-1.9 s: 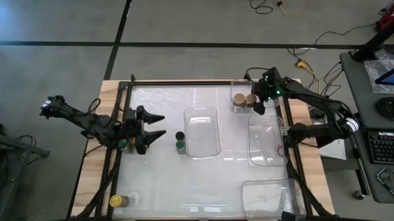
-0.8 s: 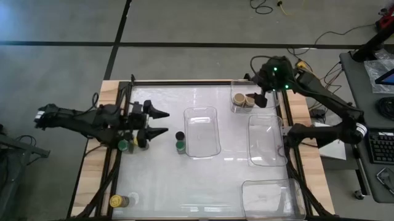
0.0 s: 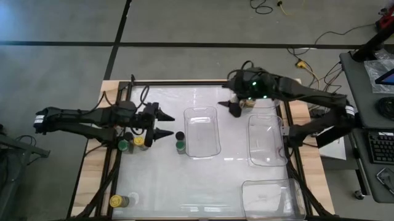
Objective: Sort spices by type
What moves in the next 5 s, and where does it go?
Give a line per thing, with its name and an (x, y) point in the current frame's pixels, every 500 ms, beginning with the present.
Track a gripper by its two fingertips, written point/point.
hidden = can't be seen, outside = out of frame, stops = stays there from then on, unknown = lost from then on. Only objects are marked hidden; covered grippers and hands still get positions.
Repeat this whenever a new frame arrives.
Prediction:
robot's left gripper: (175, 120)/(174, 132) (168, 127)/(168, 138) (149, 130)/(152, 141) (137, 133)/(146, 142) (134, 135)/(145, 142) (135, 137)/(146, 144) (136, 141)/(145, 146) (143, 142)/(150, 146) (153, 150)/(157, 158) (167, 157)/(168, 166) (171, 159)/(170, 169)
robot's right gripper: (217, 103)/(221, 88) (196, 136)/(198, 121) (184, 143)/(185, 127) (183, 142)/(183, 126) (184, 142)/(184, 126) (184, 142)/(184, 126) (186, 141)/(185, 125) (193, 135)/(191, 117) (206, 152)/(199, 134) (212, 170)/(208, 150) (220, 179)/(218, 158)

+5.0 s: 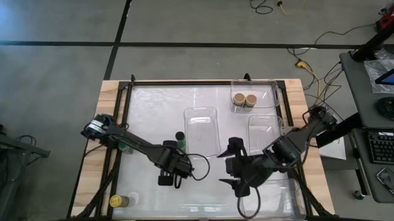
yellow-lidded spice jar: hidden hidden hidden (174, 166) (174, 166) (173, 165) (173, 165) (173, 165) (187, 151) (194, 144) (192, 146)
robot's left gripper: (171, 159)/(170, 169) (173, 159)/(172, 170) (170, 156)/(169, 170) (152, 148)/(154, 164) (146, 146)/(149, 161) (146, 146)/(149, 160) (147, 145)/(151, 159) (145, 146)/(148, 159) (150, 131)/(154, 145) (153, 132)/(155, 146) (152, 137)/(153, 151)
robot's right gripper: (220, 179)/(218, 158) (220, 182)/(218, 162) (213, 183)/(212, 163) (180, 181)/(181, 163) (169, 175)/(170, 159) (170, 172)/(171, 156) (171, 170)/(172, 159) (172, 169)/(172, 159) (196, 145)/(197, 135) (190, 146)/(190, 138) (190, 147)/(191, 138)

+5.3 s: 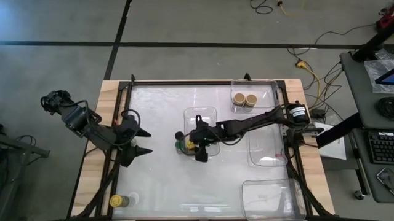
yellow-lidded spice jar: (119, 201) (119, 201) (119, 201) (119, 201) (119, 201) (119, 202) (119, 204) (119, 204) (120, 200) (135, 183) (155, 164)
robot's left gripper: (151, 137)/(153, 151) (154, 140)/(156, 154) (147, 138)/(150, 152) (135, 170)/(139, 181) (122, 185)/(131, 200) (114, 194)/(121, 209) (111, 199)/(120, 212) (111, 201)/(120, 212) (112, 201)/(118, 209) (135, 178)/(139, 187) (154, 159)/(155, 168)
robot's right gripper: (189, 149)/(190, 141) (189, 150)/(190, 140) (187, 151)/(187, 137) (182, 153)/(181, 137) (179, 151)/(178, 135) (182, 160)/(180, 143) (185, 164)/(182, 147) (187, 165)/(185, 149) (192, 168)/(189, 153) (201, 167)/(199, 153) (218, 173)/(217, 158)

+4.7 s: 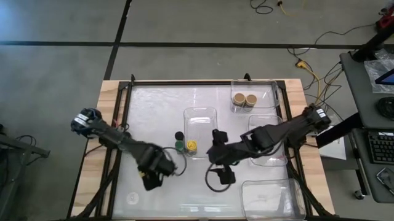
yellow-lidded spice jar: (145, 173) (158, 163) (164, 161) (167, 161) (170, 160) (170, 160) (170, 160) (170, 160) (170, 160) (169, 160) (166, 158)
robot's left gripper: (143, 168)/(146, 177) (159, 157)/(160, 166) (162, 157)/(163, 166) (163, 155)/(164, 169) (154, 154)/(154, 170) (141, 135)/(145, 150) (138, 118)/(144, 132) (135, 112)/(142, 126) stops
robot's right gripper: (209, 170)/(207, 154) (221, 174)/(220, 158) (222, 174)/(222, 157) (220, 176)/(218, 158) (196, 184)/(193, 165) (175, 179)/(174, 160) (164, 166)/(165, 149) (166, 165)/(166, 150) (167, 164)/(168, 150) (168, 163)/(168, 153) (164, 161)/(164, 151)

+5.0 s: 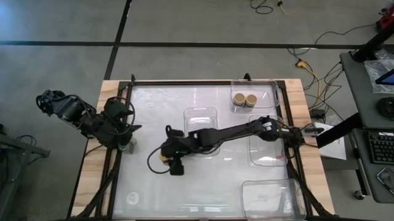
yellow-lidded spice jar: (166, 158) (193, 145) (208, 140) (205, 146) (203, 149) stops
robot's left gripper: (135, 113)/(142, 126) (137, 114)/(143, 128) (143, 115)/(150, 127) (143, 114)/(149, 126) (142, 114)/(148, 126) (142, 114)/(148, 126) (142, 114)/(148, 127) (143, 120)/(148, 133) (151, 120)/(156, 134) (135, 125)/(143, 134) (128, 126)/(137, 135)
robot's right gripper: (164, 161)/(164, 151) (191, 148)/(191, 137) (209, 143)/(209, 134) (202, 150)/(202, 141) (201, 152)/(201, 143) (202, 152)/(202, 142) (200, 153)/(199, 141) (197, 151)/(195, 136) (194, 149)/(194, 133) (191, 143)/(194, 127) (192, 143)/(194, 127)

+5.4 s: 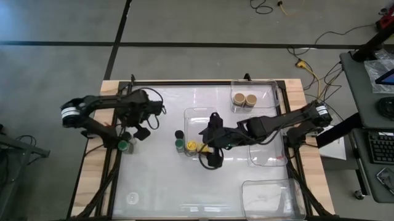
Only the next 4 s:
black-lidded spice jar: (129, 139) (129, 139) (130, 138) (132, 137) hidden (160, 164) (165, 163) (163, 170) (160, 167)
robot's left gripper: (125, 128)/(134, 138) (122, 133)/(131, 142) (126, 136)/(131, 142) (136, 134)/(140, 140) (147, 146)/(147, 155) (159, 154)/(153, 159) (172, 160)/(165, 164) (168, 172)/(160, 174) (165, 165)/(157, 167)
robot's right gripper: (198, 152)/(199, 135) (206, 154)/(206, 137) (211, 150)/(210, 134) (211, 147)/(211, 133) (220, 140)/(219, 125) (227, 143)/(226, 128) (227, 159)/(226, 146) (218, 181)/(218, 170) (214, 186)/(214, 173)

